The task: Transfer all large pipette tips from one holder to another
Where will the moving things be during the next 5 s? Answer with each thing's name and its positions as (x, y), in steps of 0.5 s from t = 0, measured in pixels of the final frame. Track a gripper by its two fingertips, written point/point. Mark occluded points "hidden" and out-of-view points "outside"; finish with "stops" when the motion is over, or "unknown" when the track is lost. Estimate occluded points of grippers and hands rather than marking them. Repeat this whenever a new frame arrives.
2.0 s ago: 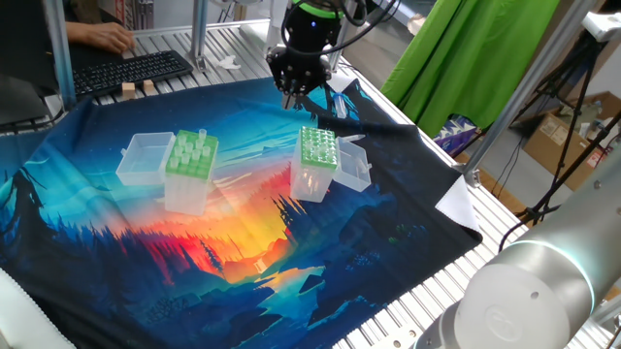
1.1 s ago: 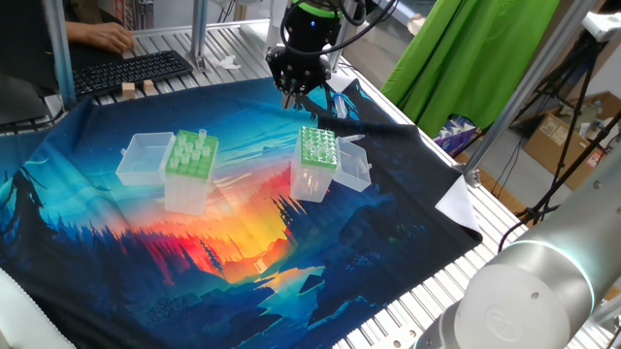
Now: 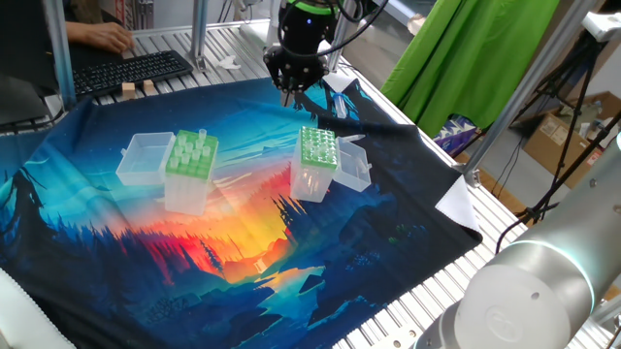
gripper: (284, 105)/(284, 105) (284, 105)/(284, 105) (261, 110)/(265, 111) (232, 111)/(242, 113) (211, 112)/(220, 114) (203, 116)/(212, 118) (200, 120)/(208, 122) (198, 124)/(207, 126) (198, 125)/(207, 127) stops

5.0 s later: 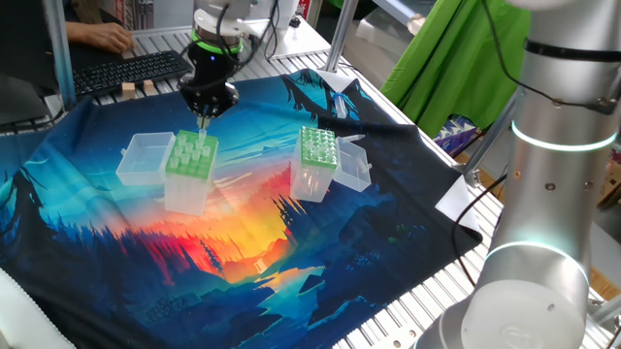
large clear pipette tip: (199, 159) (199, 159) (199, 159) (199, 159) (199, 159) (199, 159) (199, 159) (201, 157) (204, 153) (208, 137) (211, 124)
gripper: (203, 126)/(203, 126) (202, 126)/(202, 126) (198, 126)/(206, 127) (198, 131)/(207, 133) (196, 132)/(205, 134) (197, 133)/(206, 135) (197, 134)/(206, 136) (200, 134)/(204, 135) (205, 129)/(209, 130) (208, 112)/(212, 113) (211, 99)/(216, 100)

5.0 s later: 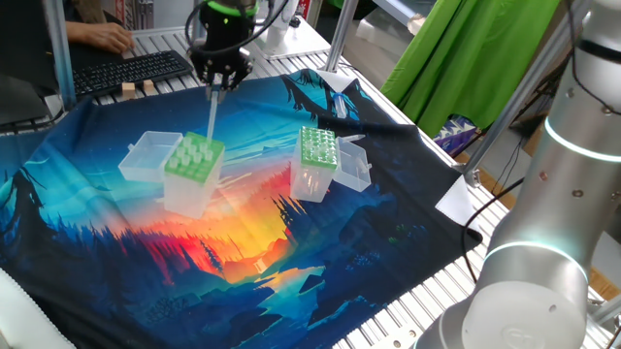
large clear pipette tip: (211, 124) (216, 117) (224, 104) (229, 96) (236, 90) (253, 85) (265, 91) (269, 94) (274, 97) stops
gripper: (213, 97)/(218, 98) (220, 92)/(225, 93) (225, 86)/(230, 88) (230, 80)/(235, 81) (241, 75)/(245, 76) (256, 73)/(260, 74) (269, 77)/(273, 77) (278, 82)/(282, 82) stops

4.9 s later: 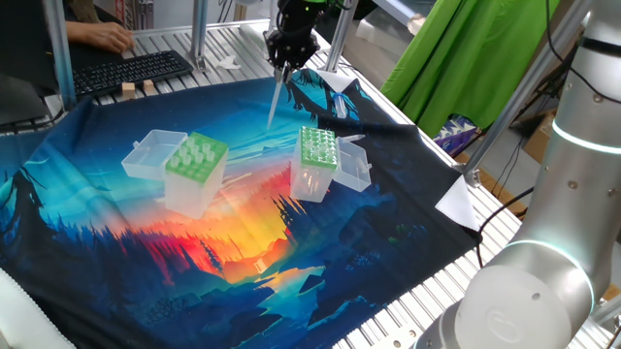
large clear pipette tip: (277, 96) (278, 97) (280, 96) (299, 96) (329, 100) (341, 109) (339, 110) stops
gripper: (277, 80)/(282, 81) (278, 81)/(282, 82) (280, 81)/(284, 82) (304, 77)/(308, 78) (335, 81)/(339, 81) (346, 91)/(350, 91) (343, 92)/(347, 92) (341, 94)/(345, 94) stops

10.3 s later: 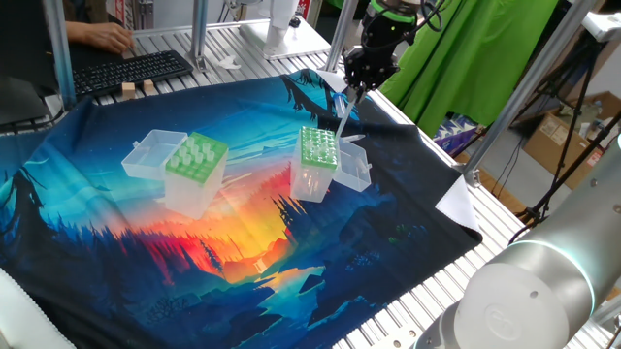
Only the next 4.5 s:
large clear pipette tip: (345, 116) (345, 116) (343, 117) (340, 118) (336, 123) (332, 130) (323, 153) stops
gripper: (350, 100)/(354, 101) (349, 99)/(353, 100) (348, 99)/(352, 100) (345, 103)/(349, 103) (341, 107)/(345, 108) (337, 113)/(341, 114) (334, 114)/(342, 116) (330, 115)/(330, 115) (313, 122)/(313, 122) (295, 121)/(295, 121)

